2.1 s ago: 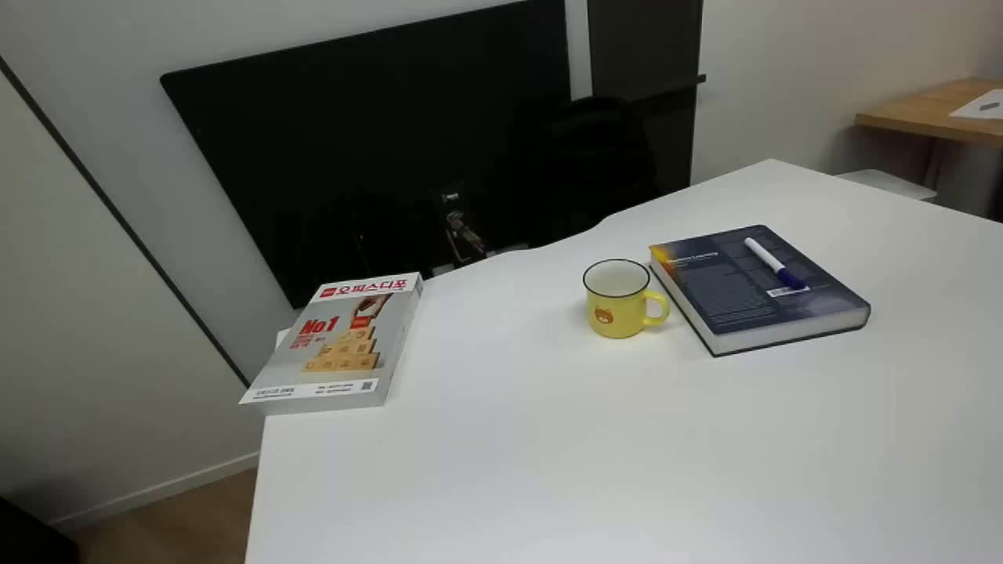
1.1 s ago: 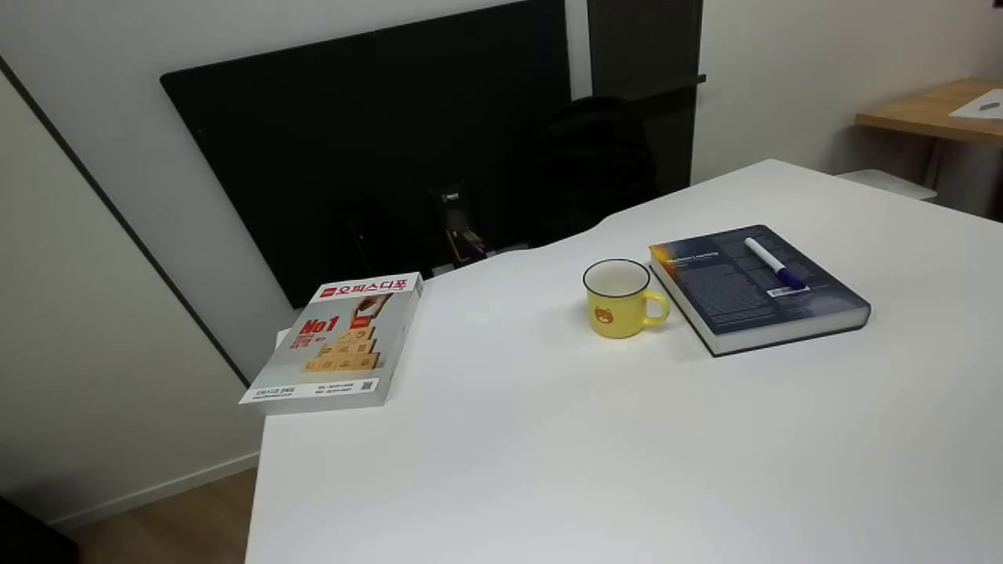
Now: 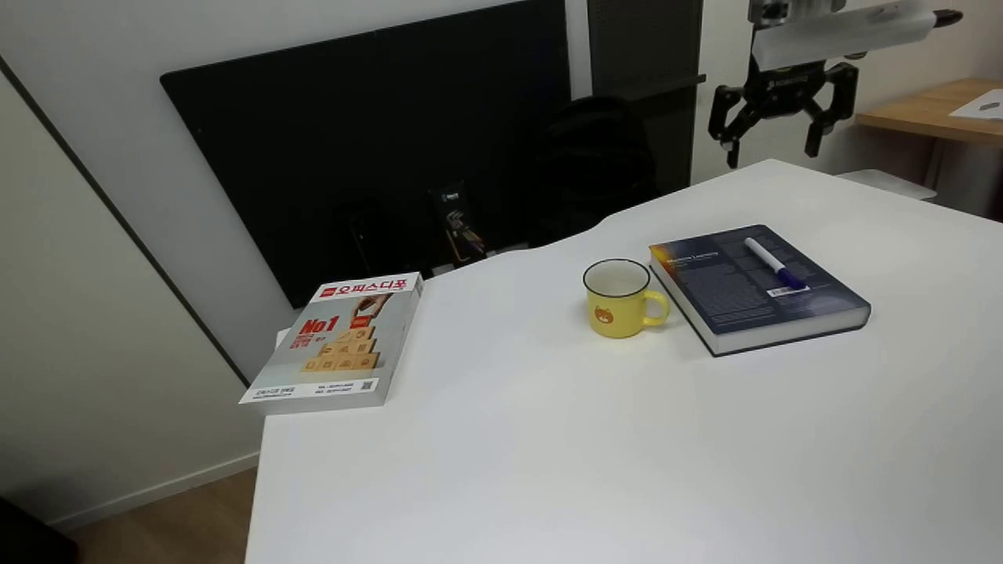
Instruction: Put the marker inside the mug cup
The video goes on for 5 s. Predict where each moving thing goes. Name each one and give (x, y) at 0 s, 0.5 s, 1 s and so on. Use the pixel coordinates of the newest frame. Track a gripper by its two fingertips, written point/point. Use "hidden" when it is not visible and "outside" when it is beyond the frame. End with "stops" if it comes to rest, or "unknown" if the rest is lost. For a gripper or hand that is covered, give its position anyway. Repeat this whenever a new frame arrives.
gripper: (807, 154)/(735, 165) (799, 160)/(728, 170) (795, 173)/(728, 186) (782, 197)/(720, 207) (782, 215)/(723, 224) (774, 237)/(717, 244) (770, 245)/(724, 250) (765, 235)/(749, 237) (792, 221)/(779, 223) (771, 239)/(727, 244) (778, 250)/(717, 257)

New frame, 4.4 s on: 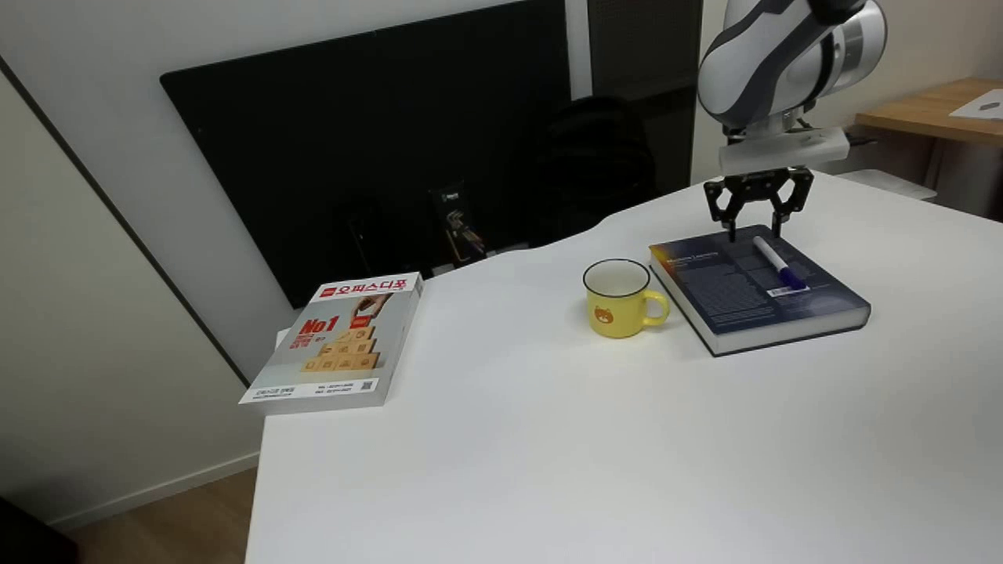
white marker with blue cap: (779, 263) (779, 263) (778, 263) (768, 259) (759, 256) (733, 252) (673, 247) (614, 242) (618, 235) (613, 242) (610, 255)
gripper: (775, 235)/(736, 239) (774, 249)/(714, 256) (786, 247)/(726, 254) (774, 247)/(743, 250) (775, 248)/(763, 249) (726, 222)/(715, 223) (644, 197)/(633, 198) (599, 207)/(588, 207) (612, 200)/(602, 202) (605, 203)/(594, 205) (597, 219)/(587, 222)

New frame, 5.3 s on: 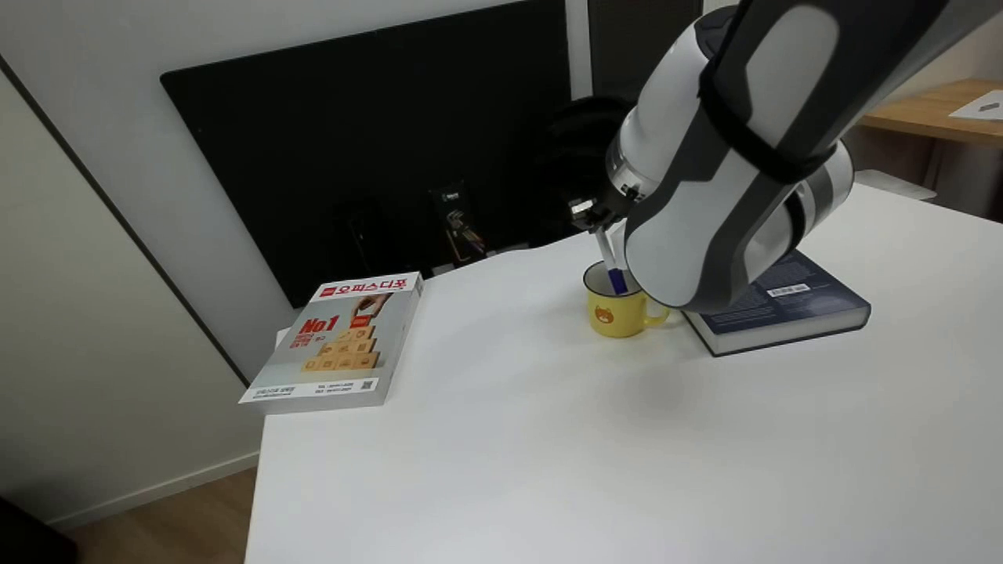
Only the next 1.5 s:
white marker with blue cap: (610, 262) (612, 269) (615, 276) (617, 282)
gripper: (601, 224)/(591, 227) (611, 235)/(601, 237) (635, 238)/(607, 246) (657, 229)/(602, 244)

